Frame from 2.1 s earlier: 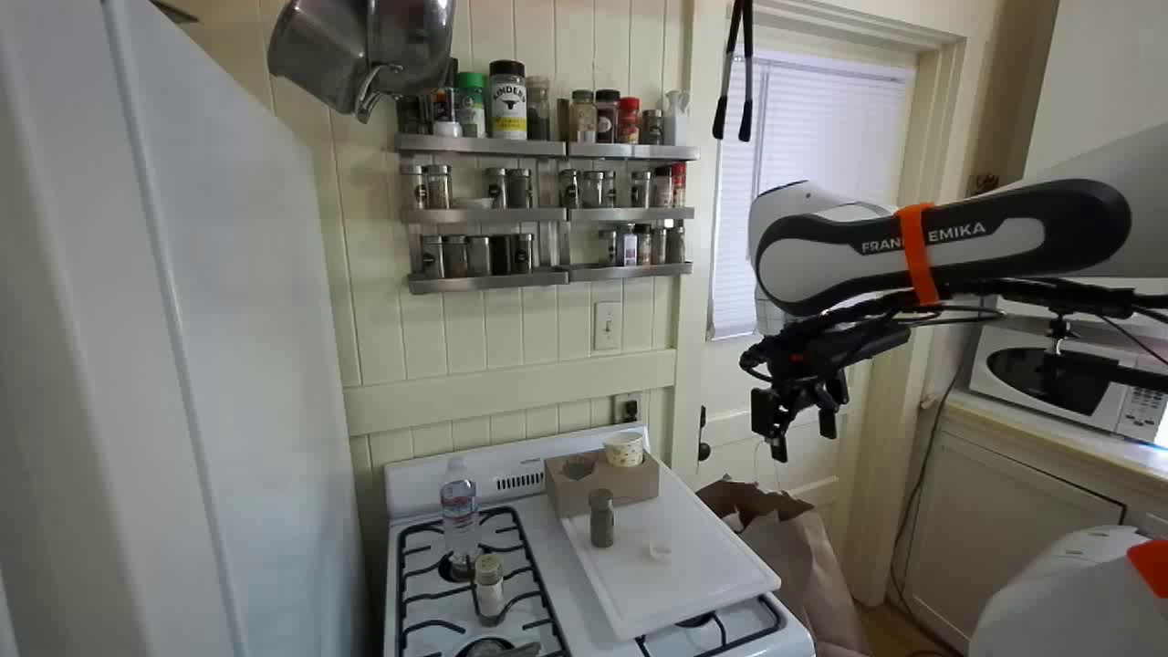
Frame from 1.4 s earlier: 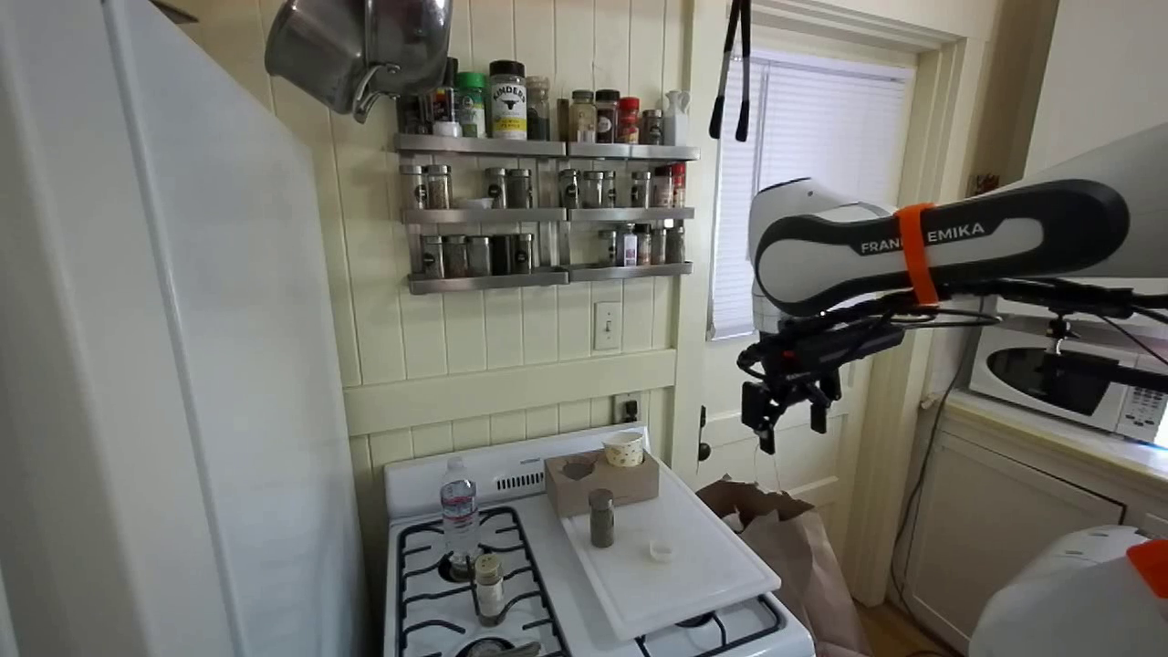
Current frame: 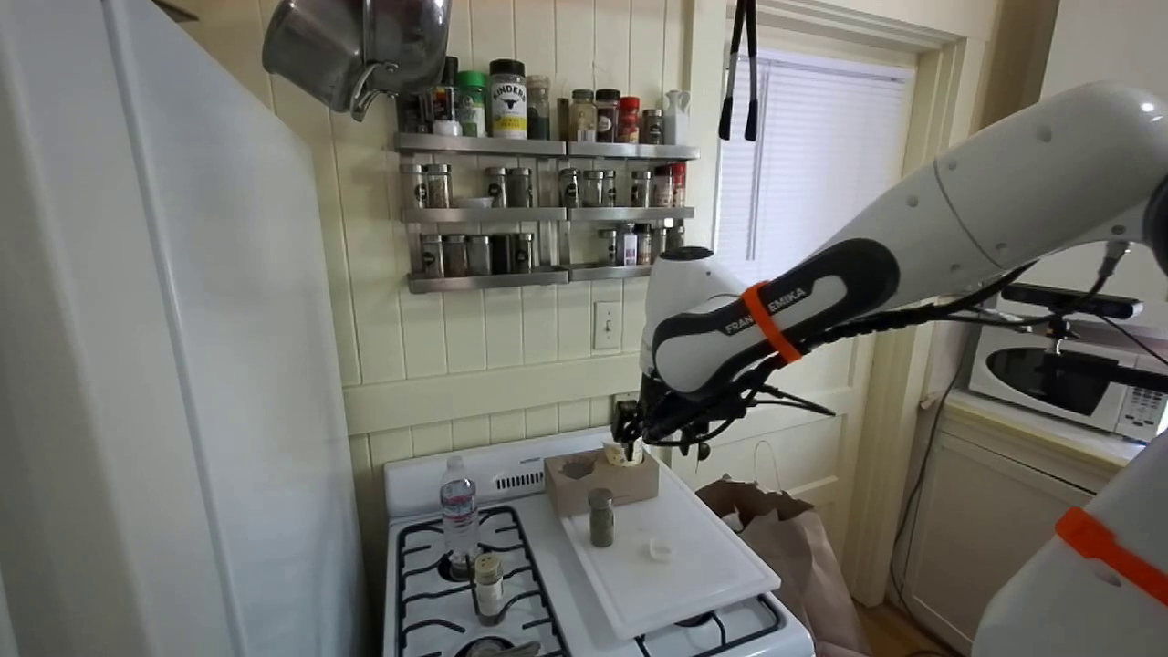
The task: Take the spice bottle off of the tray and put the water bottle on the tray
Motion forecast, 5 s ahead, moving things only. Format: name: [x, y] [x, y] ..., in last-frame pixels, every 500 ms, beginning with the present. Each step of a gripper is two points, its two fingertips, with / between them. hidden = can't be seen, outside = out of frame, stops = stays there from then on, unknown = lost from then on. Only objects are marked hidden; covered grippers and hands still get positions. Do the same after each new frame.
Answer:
glass spice bottle with green herbs: [600, 518] [600, 518] [600, 518] [600, 518] [597, 518] [595, 518] [584, 509] [531, 516] [524, 511] [494, 531] [465, 551]
gripper: [686, 449]/[636, 456] [647, 476]/[598, 482] [629, 492]/[581, 494] [629, 501]/[582, 502] [624, 507]/[580, 507] [608, 511]/[583, 511] [596, 504]/[572, 504] [544, 504]/[517, 508] [536, 498]/[510, 504] [465, 507]/[439, 515] [440, 518]/[416, 528]

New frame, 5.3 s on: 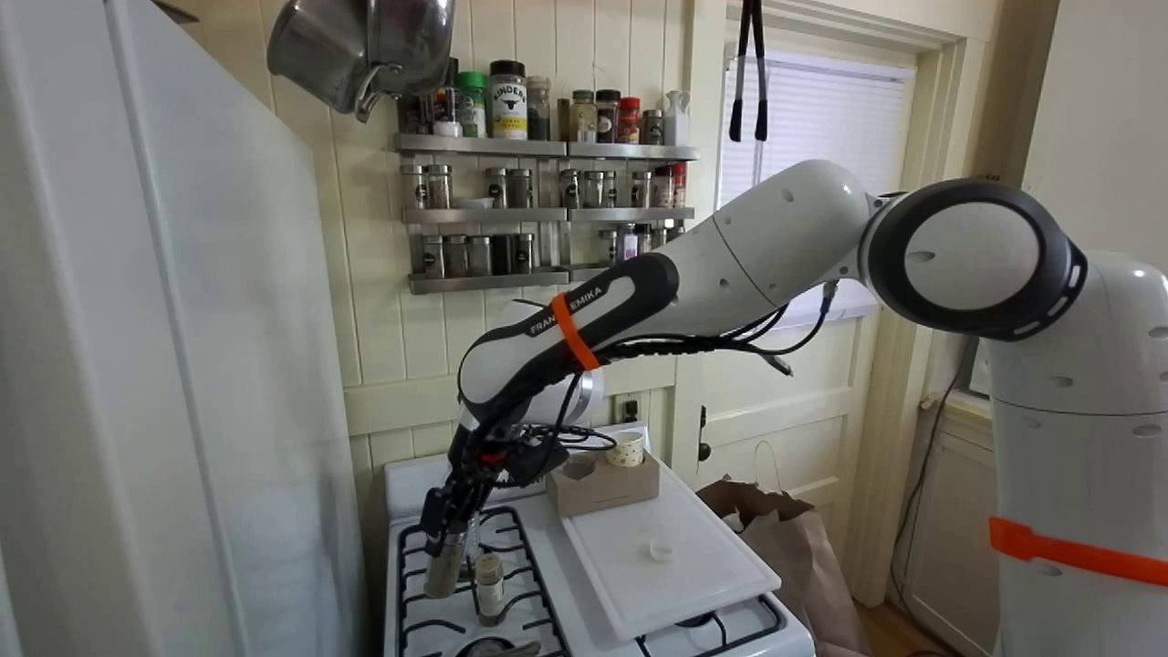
glass spice bottle with green herbs: [445, 564] [467, 558] [469, 550] [454, 547] [444, 565] [435, 581] [432, 590] [440, 595] [447, 600] stops
gripper: [451, 541]/[432, 555] [472, 537]/[456, 552] [490, 521]/[482, 541] [450, 526]/[441, 547] [443, 548]/[434, 570] [434, 564]/[425, 585] [433, 574]/[424, 595] [439, 575]/[430, 595] [446, 580]/[435, 600] [450, 589]/[437, 612] [443, 546]/[419, 580]

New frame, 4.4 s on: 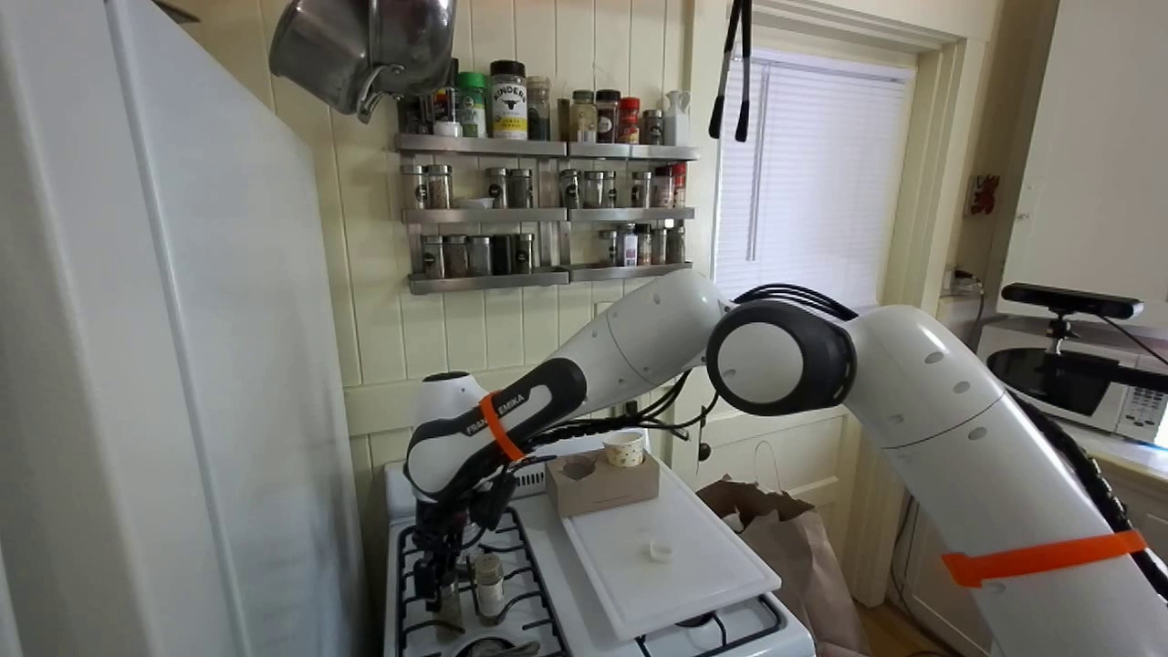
gripper: [446, 589]/[436, 610] [451, 558]/[427, 593] [444, 480]/[409, 513] [519, 430]/[476, 453] [524, 423]/[480, 443] [521, 451]/[482, 473] [503, 455]/[464, 479] [500, 458]/[462, 482] [479, 455]/[441, 479] [460, 458]/[442, 469] [455, 454]/[437, 465]

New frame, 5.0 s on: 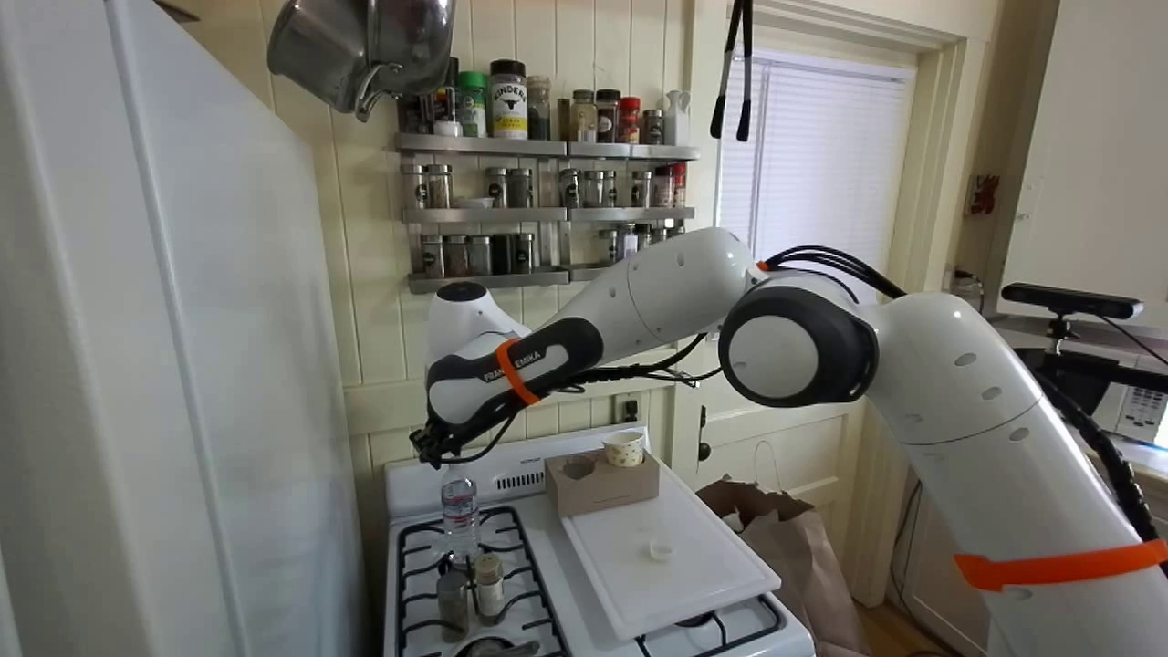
clear plastic water bottle: [460, 509] [460, 509] [460, 509] [460, 509] [460, 509] [460, 509] [460, 509] [460, 509] [461, 509] [459, 506] [471, 474]
gripper: [455, 454]/[437, 465] [473, 446]/[435, 471] [479, 448]/[440, 473] [482, 453]/[448, 472] [471, 463]/[459, 469] [466, 465]/[458, 470] [474, 457]/[441, 475] [484, 451]/[444, 474] [472, 461]/[454, 471] [465, 461]/[451, 469] [448, 416]/[434, 425]

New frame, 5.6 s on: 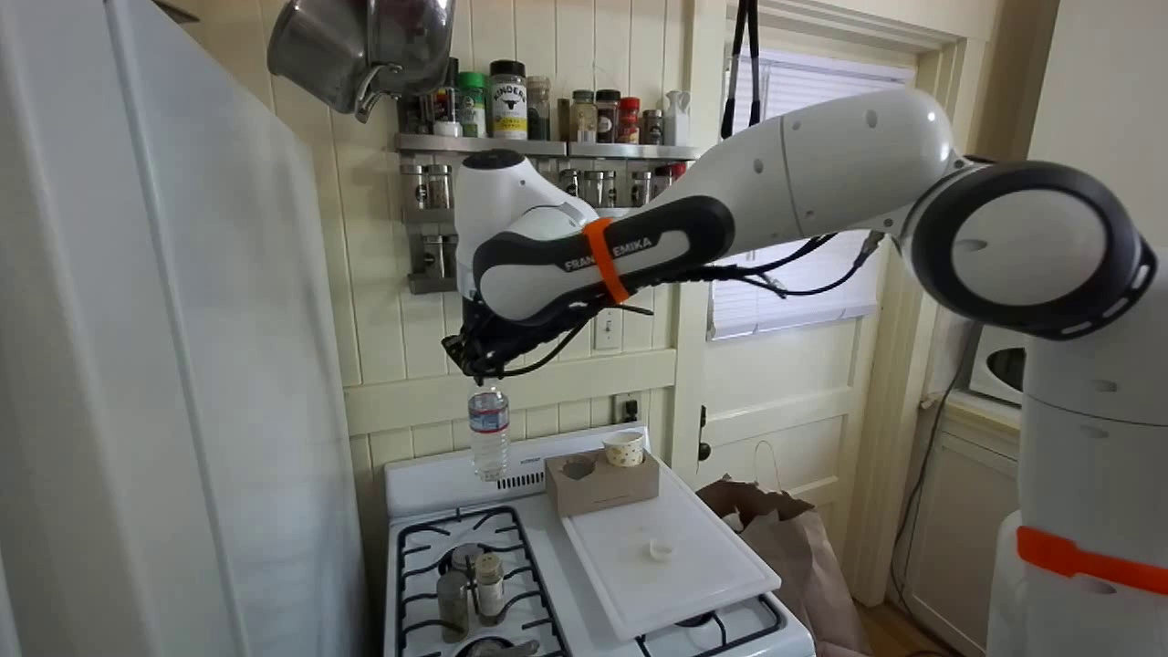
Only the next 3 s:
clear plastic water bottle: [489, 427] [563, 440] [579, 447] [632, 462] [644, 467] [643, 477] [642, 480]
gripper: [498, 375]/[481, 381] [581, 388]/[562, 390] [593, 395]/[574, 397] [644, 415]/[626, 416] [652, 424]/[636, 425] [657, 435]/[633, 434] [666, 398]/[617, 395]

